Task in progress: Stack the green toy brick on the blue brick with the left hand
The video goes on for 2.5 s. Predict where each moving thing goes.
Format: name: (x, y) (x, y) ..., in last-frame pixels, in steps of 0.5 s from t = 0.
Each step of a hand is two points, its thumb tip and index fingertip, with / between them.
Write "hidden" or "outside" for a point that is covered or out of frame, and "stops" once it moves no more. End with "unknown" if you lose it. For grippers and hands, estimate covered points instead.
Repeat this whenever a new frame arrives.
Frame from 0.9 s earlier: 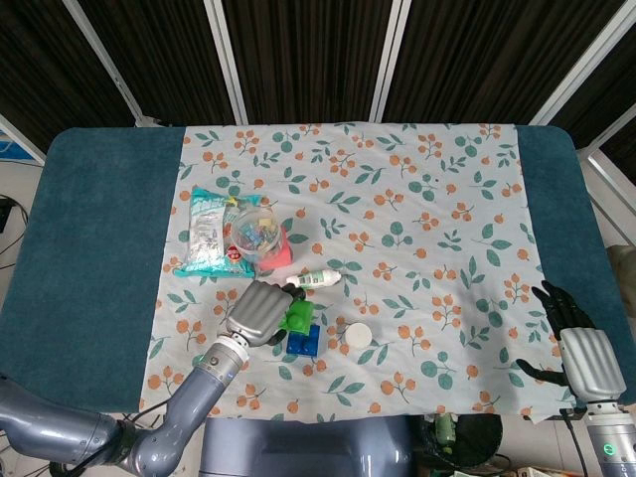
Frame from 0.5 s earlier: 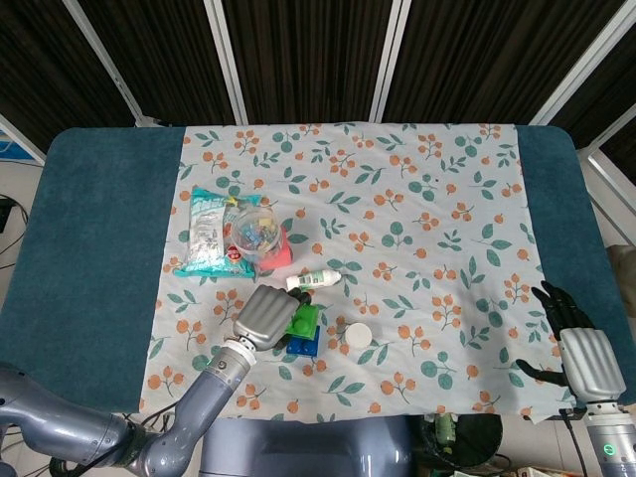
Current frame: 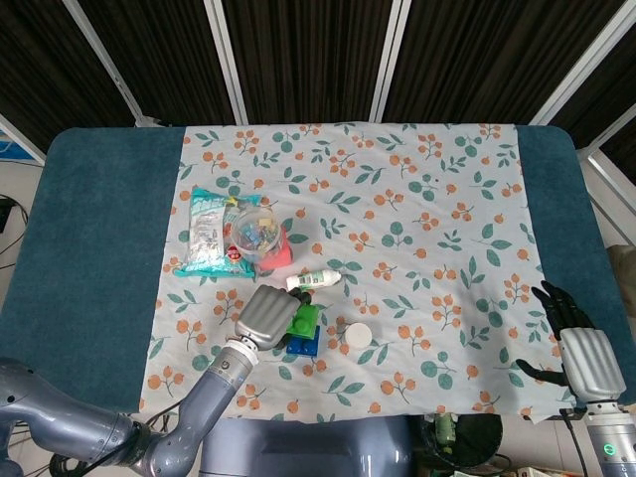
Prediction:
left robot hand: (290, 338)/(308, 300) (293, 339)/(312, 302) (295, 342)/(317, 305) (293, 346)/(319, 304) (288, 348)/(320, 291) (262, 341)/(295, 276)

